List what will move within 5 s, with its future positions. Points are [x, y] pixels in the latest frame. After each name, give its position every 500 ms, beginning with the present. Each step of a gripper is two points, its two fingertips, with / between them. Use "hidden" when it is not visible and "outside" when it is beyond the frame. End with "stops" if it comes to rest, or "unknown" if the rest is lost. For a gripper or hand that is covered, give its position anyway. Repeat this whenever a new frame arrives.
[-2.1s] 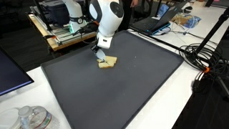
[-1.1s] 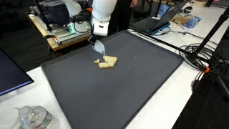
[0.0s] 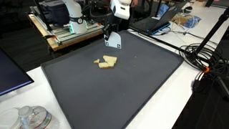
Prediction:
white plastic scraper: [113, 40] [116, 42] [119, 44] [122, 44] [124, 44] [126, 43] [124, 44] [123, 44] [119, 42] [111, 43] [101, 45]
gripper: [106, 40]/[106, 40] [109, 42]/[110, 41] [113, 45]/[113, 44] [119, 44]/[119, 44] [121, 44]/[122, 44] [120, 43]/[120, 43] [119, 44]/[119, 44] [116, 43]/[116, 43] [113, 41]/[113, 41] [106, 42]/[106, 42] [97, 44]/[98, 44]

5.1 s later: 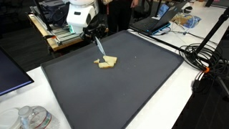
white plastic scraper: [100, 46] [92, 45] [90, 45] [87, 47] [85, 48] [83, 48] [83, 49] [85, 48] [87, 48] [93, 44] [101, 37]
gripper: [96, 44]/[97, 44] [91, 43]/[92, 42] [91, 43]/[92, 42] [89, 45]/[89, 45] [89, 46]/[89, 46] [87, 48]/[88, 48] [88, 48]/[88, 48] [88, 48]/[88, 48] [90, 48]/[91, 48] [97, 46]/[97, 46] [97, 41]/[97, 41]

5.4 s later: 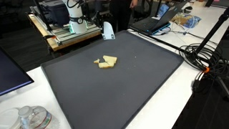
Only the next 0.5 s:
white plastic scraper: [108, 31] [115, 25]
gripper: [102, 33]/[103, 33] [109, 26]/[110, 26]

